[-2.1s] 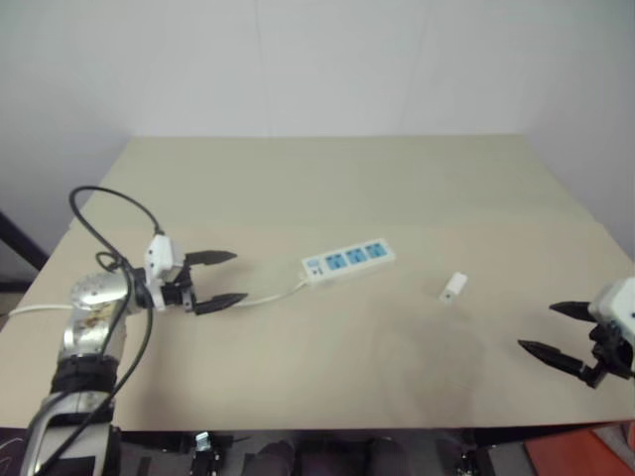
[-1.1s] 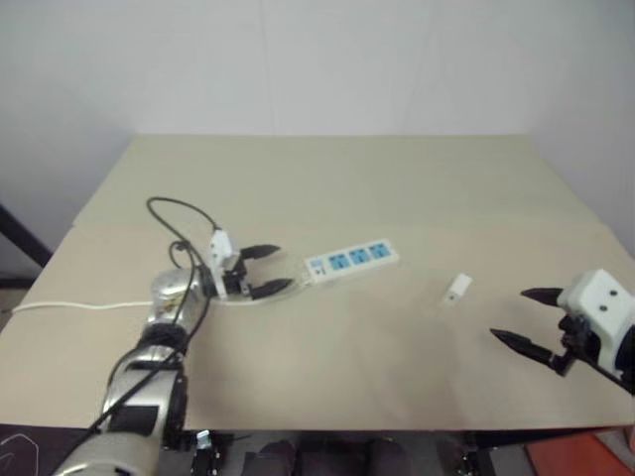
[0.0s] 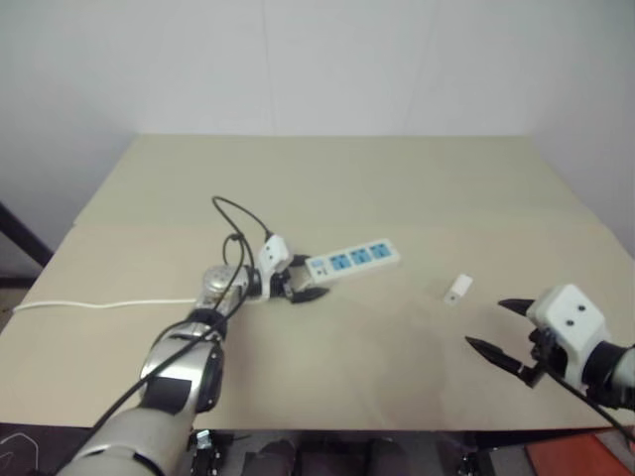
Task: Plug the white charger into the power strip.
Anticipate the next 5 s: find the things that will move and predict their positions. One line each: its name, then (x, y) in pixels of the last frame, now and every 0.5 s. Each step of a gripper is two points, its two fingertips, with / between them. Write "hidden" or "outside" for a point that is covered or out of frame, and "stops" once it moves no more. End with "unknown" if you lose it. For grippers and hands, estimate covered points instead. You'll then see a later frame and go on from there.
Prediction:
white power strip: (354, 261) (355, 263) (355, 273) (349, 299) (351, 303) stops
white charger: (457, 290) (459, 291) (459, 290) (455, 289) (453, 288) (451, 287) (449, 287) (449, 289) (425, 268) (377, 253) (348, 262)
left gripper: (313, 257)/(330, 290) (316, 259)/(331, 288) (315, 267)/(328, 296) (307, 286)/(313, 320) (312, 286)/(314, 321) stops
right gripper: (497, 302)/(464, 337) (496, 300)/(463, 332) (492, 300)/(459, 332) (470, 292)/(446, 328) (439, 270)/(451, 314) (432, 279)/(456, 313) (426, 289)/(460, 312) (433, 295)/(452, 305) (413, 267)/(422, 278) (365, 243)/(366, 259) (337, 247)/(333, 261)

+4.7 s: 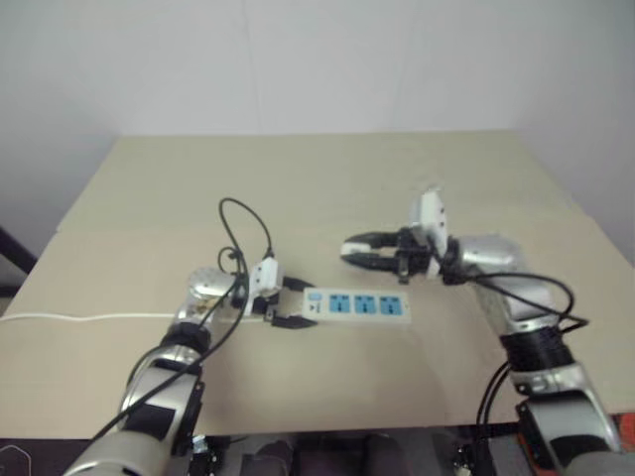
white charger: (355, 253) (343, 269) (339, 277) (336, 284) (337, 289) (336, 290) (335, 291) (334, 292) (337, 292) stops
left gripper: (316, 287)/(319, 323) (316, 288)/(317, 323) (314, 288)/(317, 323) (314, 288)/(316, 323) (314, 288)/(316, 323) (311, 288)/(314, 324) (310, 288)/(313, 324) (309, 289)/(312, 324) (312, 289)/(315, 325) (290, 291)/(292, 331) (262, 293)/(262, 337)
right gripper: (343, 241)/(340, 257) (333, 251)/(328, 264) (328, 260)/(325, 273) (324, 268)/(322, 281) (325, 274)/(324, 288) (325, 275)/(323, 289) (324, 276)/(322, 290) (323, 276)/(321, 290) (328, 275)/(324, 306) (377, 277)/(371, 314) (437, 280)/(430, 321)

